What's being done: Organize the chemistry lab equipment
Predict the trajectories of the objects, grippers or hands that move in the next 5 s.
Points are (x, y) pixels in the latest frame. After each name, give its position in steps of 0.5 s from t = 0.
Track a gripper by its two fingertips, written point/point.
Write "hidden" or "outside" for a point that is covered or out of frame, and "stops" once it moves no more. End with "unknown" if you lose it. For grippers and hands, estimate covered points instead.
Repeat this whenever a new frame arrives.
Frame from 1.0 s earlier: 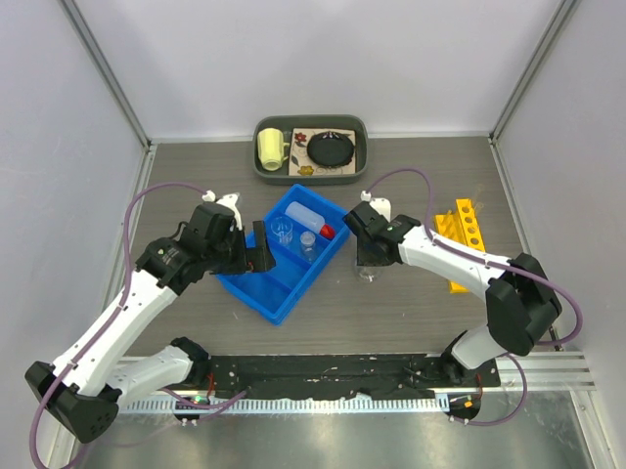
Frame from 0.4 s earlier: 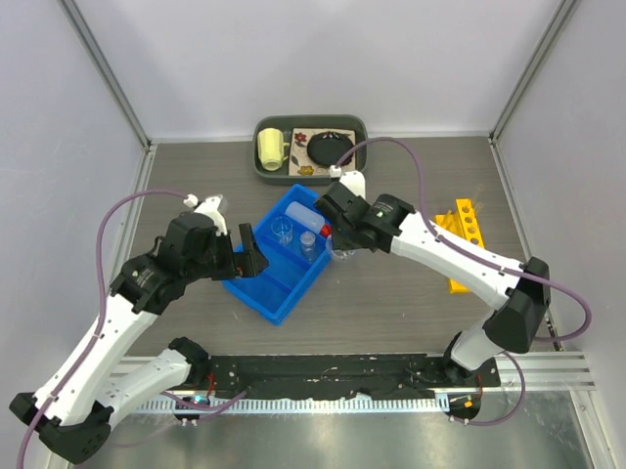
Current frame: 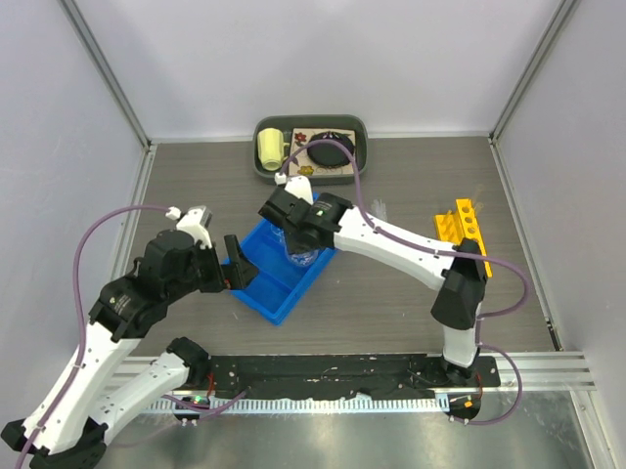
clear round glass flask: (301, 252) (285, 253) (281, 263) stops
bundle of clear plastic pipettes: (383, 226) (383, 226) (383, 226) (383, 226) (383, 226) (383, 226) (383, 226) (383, 226) (382, 224) (384, 215) (325, 222)
robot's left gripper: (223, 270)/(257, 269) (217, 278)/(251, 277) (215, 281)/(249, 282) (215, 282)/(249, 282) (214, 282)/(249, 281) (215, 278)/(250, 278) (223, 272)/(257, 274) (224, 273)/(257, 276) (223, 273)/(257, 277) (219, 268)/(253, 270) (191, 261)/(227, 250)
robot's right gripper: (298, 244)/(307, 242) (280, 247)/(289, 245) (276, 258)/(285, 256) (268, 257)/(287, 252) (276, 228)/(301, 223) (358, 195)/(383, 195) (376, 203)/(399, 205) (374, 229)/(396, 229) (381, 230)/(386, 230) (388, 223)/(390, 223) (322, 211)/(325, 210)

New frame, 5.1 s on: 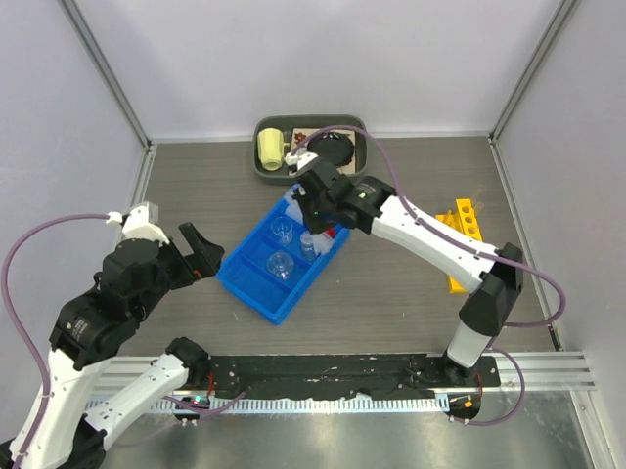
bundle of clear plastic pipettes: (308, 224) (275, 255) (262, 273) (257, 282) (256, 289) stops
robot's left gripper: (187, 258)/(222, 247) (182, 247)/(221, 237) (185, 242)/(225, 233) (185, 241)/(225, 233) (185, 243)/(225, 235) (187, 244)/(226, 236) (193, 230)/(231, 223) (208, 231)/(248, 230) (220, 214)/(259, 214) (223, 206)/(262, 206) (219, 205)/(258, 204)
robot's right gripper: (308, 224)/(310, 222) (267, 261)/(269, 259) (263, 276)/(264, 275) (256, 285)/(258, 283) (253, 294)/(260, 287) (248, 292)/(259, 280) (262, 260)/(288, 238) (341, 185)/(377, 178) (385, 175)/(425, 173) (411, 167)/(455, 169) (421, 164)/(467, 169)

